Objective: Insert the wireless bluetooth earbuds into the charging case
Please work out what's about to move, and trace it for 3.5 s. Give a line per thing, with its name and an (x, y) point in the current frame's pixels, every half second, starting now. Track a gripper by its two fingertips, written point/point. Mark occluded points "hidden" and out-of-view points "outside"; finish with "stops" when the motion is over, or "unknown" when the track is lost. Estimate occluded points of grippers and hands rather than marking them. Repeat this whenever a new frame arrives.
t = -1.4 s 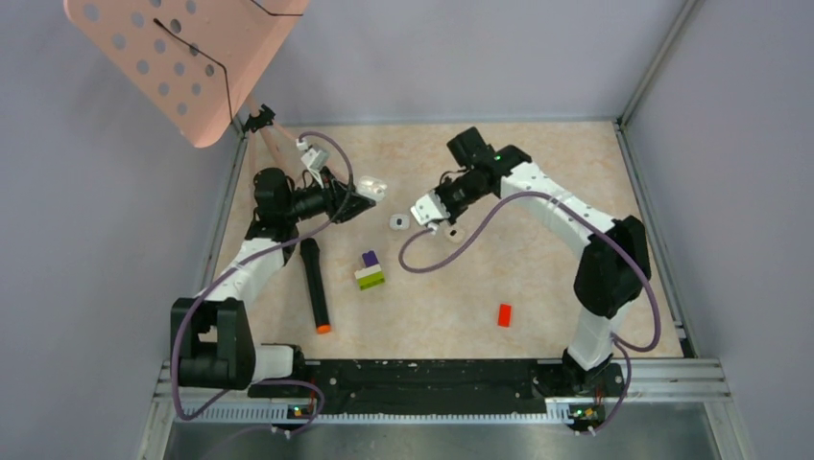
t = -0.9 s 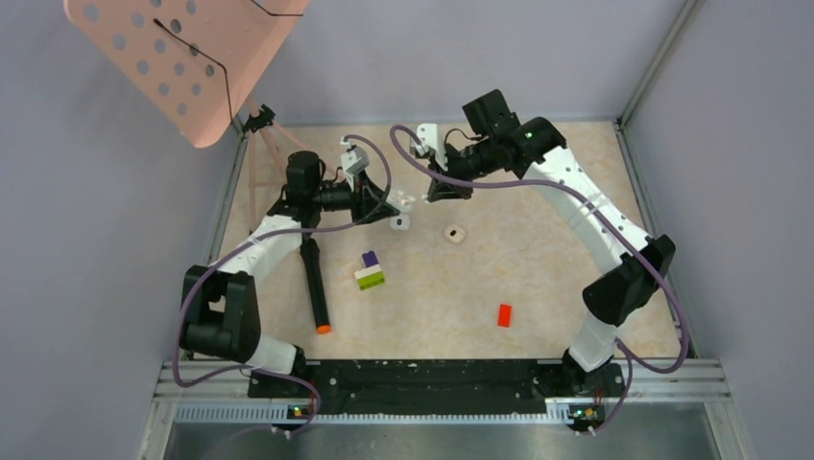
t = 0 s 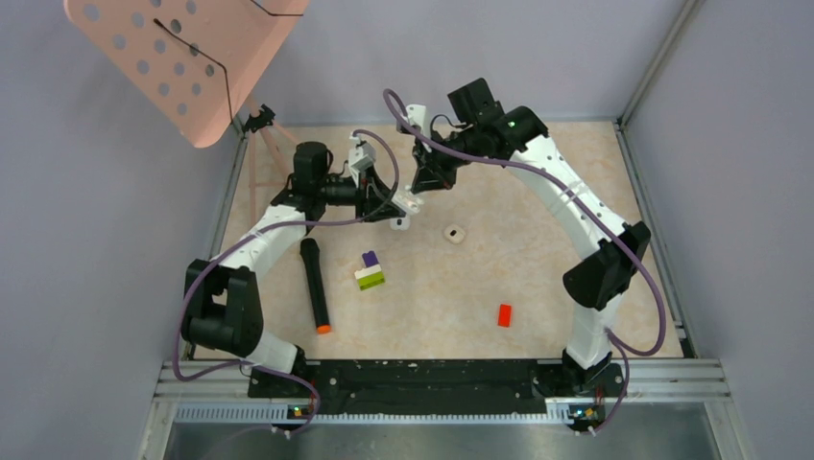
white charging case: (407, 201) (408, 200) (411, 201) (414, 202) (415, 191) (416, 195) (419, 234) (420, 262)
robot's left gripper: (406, 206)/(406, 213) (409, 202)/(410, 208) (411, 202)/(412, 209) (413, 202)/(413, 209) (414, 203)/(414, 211) (417, 190)/(420, 193) (417, 253)/(420, 255) (399, 212)/(417, 228)
robot's right gripper: (411, 190)/(412, 190) (410, 192)/(410, 192) (409, 195)/(409, 194) (410, 192)/(411, 186) (427, 216)/(433, 182) (432, 212)/(444, 177) (485, 189)/(514, 171) (506, 177)/(545, 168)

